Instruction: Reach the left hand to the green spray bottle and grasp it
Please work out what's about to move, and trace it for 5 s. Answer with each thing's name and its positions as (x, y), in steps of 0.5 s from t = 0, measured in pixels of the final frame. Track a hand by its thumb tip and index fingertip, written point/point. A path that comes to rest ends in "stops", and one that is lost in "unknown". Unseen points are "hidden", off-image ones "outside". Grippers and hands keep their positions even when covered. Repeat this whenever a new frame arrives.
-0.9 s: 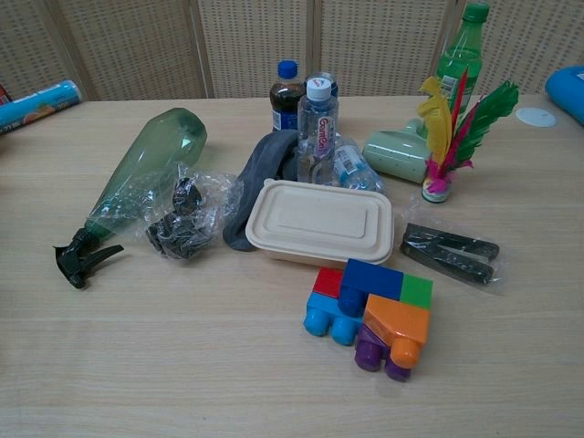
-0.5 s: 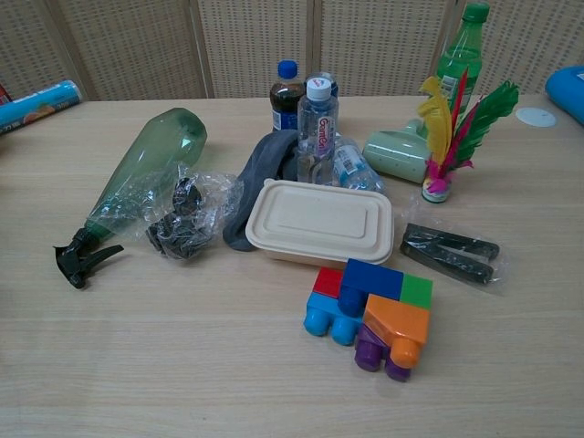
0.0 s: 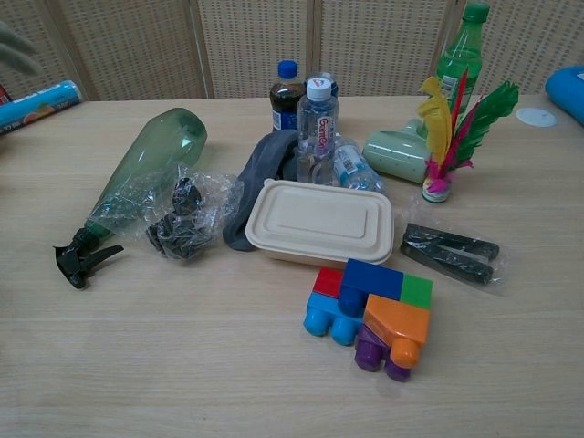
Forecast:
green spray bottle: (143, 180) (143, 180) (143, 180) (143, 180) (143, 180) (143, 180) (144, 181) (133, 177) (159, 150) (156, 118) (147, 99)
black item in crumpled clear plastic bag: (173, 212) (173, 212) (173, 212) (173, 212) (182, 213) (184, 216) (183, 216) (186, 216) (188, 207) (179, 209) (172, 212)
left robot hand: (0, 114)/(39, 73) (0, 202)/(62, 172) (2, 224)/(88, 202) (11, 229)/(98, 211) (24, 239)/(109, 221) (27, 253)/(108, 239) (28, 263)/(88, 249) (41, 260)/(66, 243) (71, 206)/(81, 180) (88, 122)/(88, 89) (97, 69)/(90, 33)

